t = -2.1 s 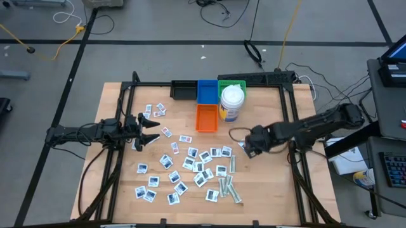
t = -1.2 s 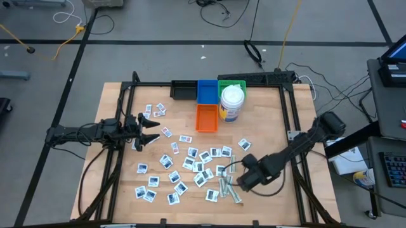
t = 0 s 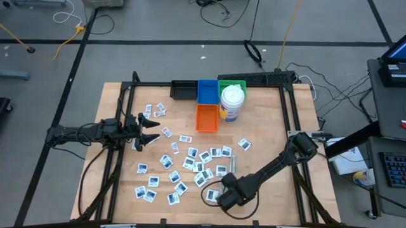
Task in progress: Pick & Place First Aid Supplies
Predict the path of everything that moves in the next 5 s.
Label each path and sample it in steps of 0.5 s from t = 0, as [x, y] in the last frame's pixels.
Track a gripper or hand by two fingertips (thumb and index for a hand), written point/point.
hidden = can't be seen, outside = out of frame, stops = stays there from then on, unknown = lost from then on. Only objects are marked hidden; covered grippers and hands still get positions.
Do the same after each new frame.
long pale green packet: hidden hidden hidden hidden hidden [267, 129] [269, 122] [263, 109] [252, 95] [242, 85] [238, 86]
robot's right gripper: [230, 196]/[237, 191] [236, 194]/[237, 194] [246, 175]/[246, 175] [264, 160]/[264, 160] [270, 154]/[270, 154] [266, 137]/[266, 137] [268, 121]/[269, 121] [263, 108]/[264, 108] [250, 87]/[250, 87] [239, 83]/[239, 84] [237, 86]/[239, 87]

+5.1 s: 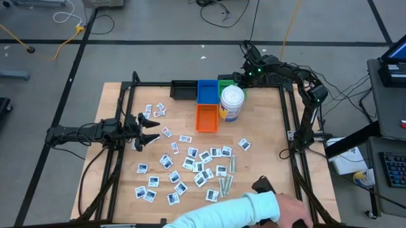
human hand: [273, 227]/[311, 226] [292, 227]/[324, 227] outside outside outside outside outside outside outside outside outside
robot's right gripper: [236, 86]/[239, 86] [245, 83]/[250, 84] [257, 102]/[263, 102] [261, 123]/[266, 123] [259, 136]/[265, 135] [260, 150]/[266, 148] [259, 157]/[264, 154] [244, 156]/[250, 154] [227, 160]/[233, 159] [229, 164]/[235, 163] [230, 165]/[234, 164]

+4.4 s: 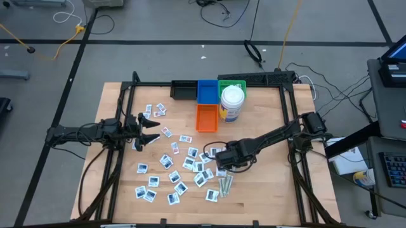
long pale green packet: [232, 164] [234, 162] [236, 159] [237, 158] hidden hidden hidden hidden [273, 107] [264, 94] [249, 88]
robot's right gripper: [229, 164]/[235, 163] [230, 165]/[235, 164] [231, 165]/[232, 165] [242, 152]/[242, 152] [251, 145]/[251, 145] [261, 139]/[261, 139] [264, 124]/[264, 124] [267, 114]/[267, 114] [276, 107]/[276, 107] [263, 97]/[263, 97] [244, 80]/[244, 80]

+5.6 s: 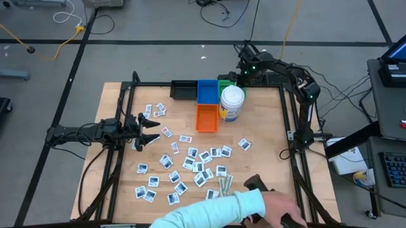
human hand: [277, 227]/[306, 225] [282, 227]/[312, 226] [285, 227]/[317, 227] outside outside outside outside outside outside outside outside
robot's right gripper: [236, 86]/[236, 86] [235, 83]/[239, 84] [250, 85]/[255, 85] [263, 99]/[267, 99] [265, 115]/[269, 115] [257, 134]/[261, 133] [260, 156]/[264, 155] [262, 169]/[267, 168] [242, 179]/[252, 178] [226, 183]/[236, 183] [223, 176]/[232, 176]

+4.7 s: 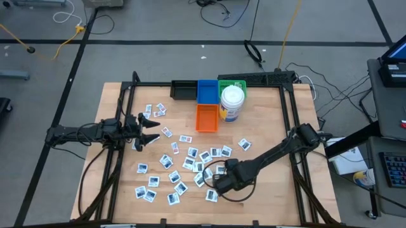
long pale green packet: [228, 184] [228, 184] [228, 184] [228, 184] [231, 181] hidden [265, 146] [270, 137] [273, 122] [271, 106] [256, 87]
robot's right gripper: [225, 181]/[234, 181] [223, 177]/[232, 176] [223, 179]/[231, 179] [225, 180]/[227, 180] [230, 177]/[230, 177] [247, 166]/[247, 166] [256, 152]/[256, 152] [267, 131]/[267, 131] [272, 115]/[272, 115] [273, 106]/[273, 106] [255, 84]/[255, 84]

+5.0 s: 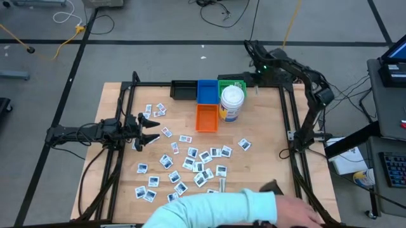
long pale green packet: [256, 87] [241, 84] [237, 84] [238, 87] stops
human hand: [285, 227]/[322, 226] [264, 225]/[298, 219] [258, 225]/[291, 218] [268, 226]/[303, 221] [277, 227]/[309, 225] outside outside outside outside outside outside
robot's right gripper: [255, 84]/[255, 84] [242, 82]/[242, 82] [237, 84]/[238, 83] [240, 84]/[246, 83] [248, 85]/[254, 84] [259, 105]/[266, 104] [266, 124]/[273, 124] [258, 144]/[264, 143] [262, 164]/[269, 163] [254, 170]/[260, 170] [227, 179]/[234, 179]

